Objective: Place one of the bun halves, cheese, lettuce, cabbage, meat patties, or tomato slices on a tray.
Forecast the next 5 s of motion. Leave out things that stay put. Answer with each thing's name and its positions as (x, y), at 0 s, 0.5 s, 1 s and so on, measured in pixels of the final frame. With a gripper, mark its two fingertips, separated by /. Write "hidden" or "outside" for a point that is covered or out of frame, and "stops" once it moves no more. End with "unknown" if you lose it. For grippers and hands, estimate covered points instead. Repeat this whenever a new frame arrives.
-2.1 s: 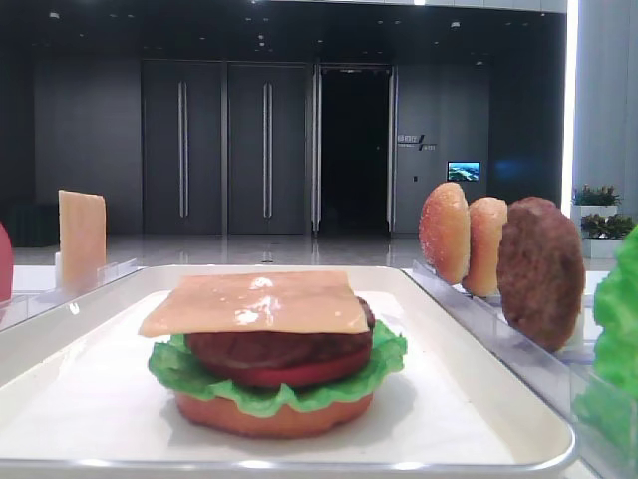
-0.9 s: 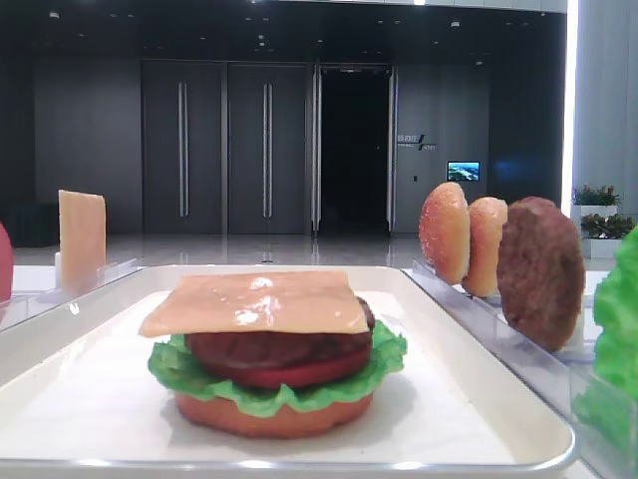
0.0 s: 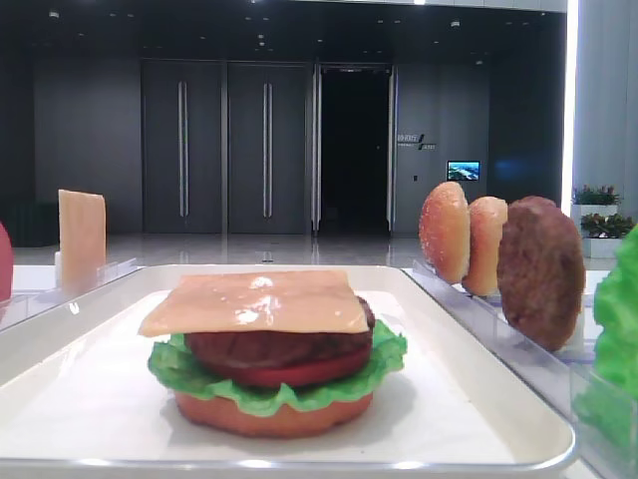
sesame top bun half: (445, 233) (445, 233) (445, 233) (445, 233) (445, 233) (445, 233) (445, 233) (445, 233) (445, 233) (442, 228) (442, 213)
robot's right gripper: outside outside (616, 102)/outside (592, 110)/outside (483, 100)/(530, 109) (423, 128)/(475, 136) (413, 160)/(466, 167) (410, 187)/(462, 193) (410, 212)/(458, 217) (420, 214)/(448, 217) (423, 214)/(446, 216)

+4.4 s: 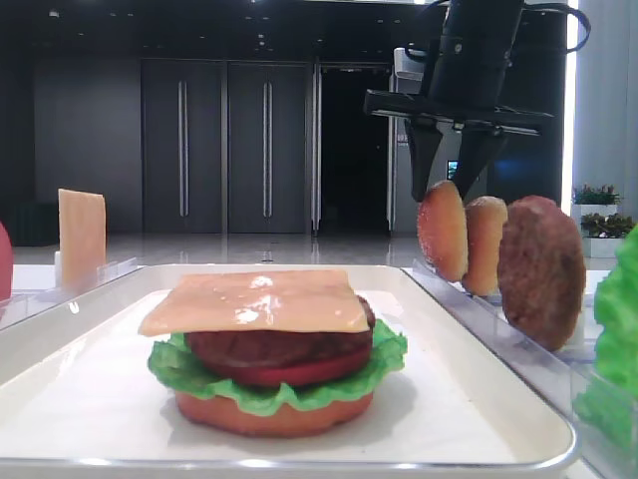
sesame top bun half: (443, 231) (442, 216) (442, 202) (442, 164) (423, 117) (386, 68) (336, 26) (290, 17) (259, 78) (220, 164) (218, 196)
robot's right gripper: (417, 213)/(451, 217) (423, 214)/(446, 216) (421, 197)/(443, 200) (425, 153)/(449, 157) (408, 106)/(431, 113) (372, 58)/(395, 71) outside outside (251, 17)/(277, 63) (216, 100)/(242, 140) (211, 133)/(237, 171)

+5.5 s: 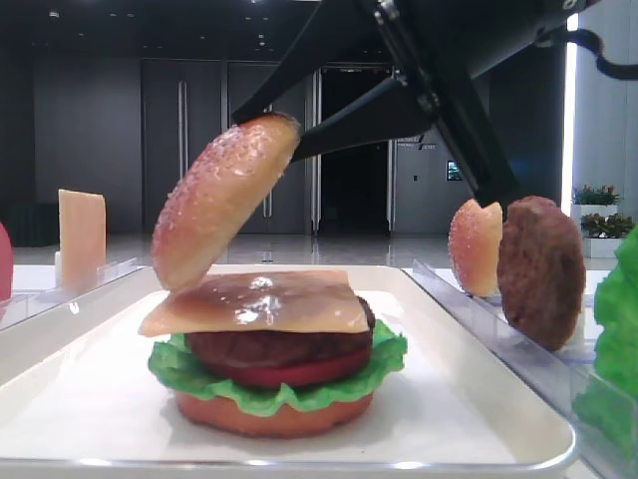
sesame top bun half: (224, 201) (231, 206) (233, 209) (234, 211) (234, 210) (235, 210) (235, 210) (238, 213) (246, 220) (254, 230) (268, 245)
robot's right gripper: (217, 139)/(243, 176) (223, 147)/(249, 182) (227, 151)/(254, 186) (229, 153)/(256, 188) (230, 153)/(256, 188) (229, 152)/(257, 189) (229, 151)/(261, 194) (228, 149)/(263, 196) (232, 153)/(271, 204) (224, 143)/(283, 218) (232, 155)/(301, 235)

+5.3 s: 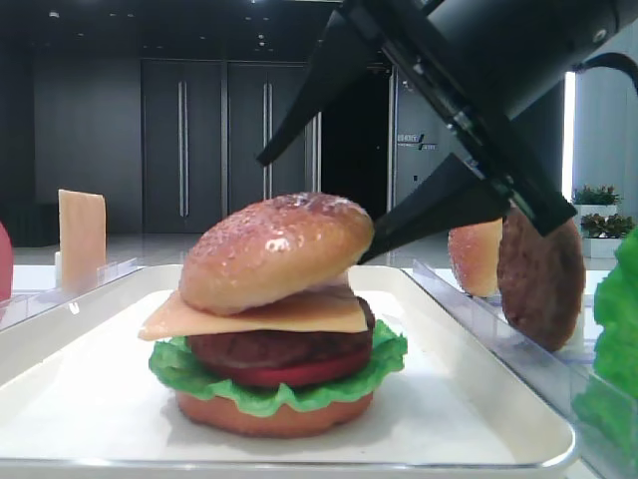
sesame top bun half: (276, 253) (281, 264) (283, 269) stops
robot's right gripper: (247, 185)/(322, 261) (259, 194)/(339, 265) (278, 196)/(362, 261) (327, 89)/(410, 147) (406, 56)/(492, 95) (580, 92)/outside outside outside outside outside outside

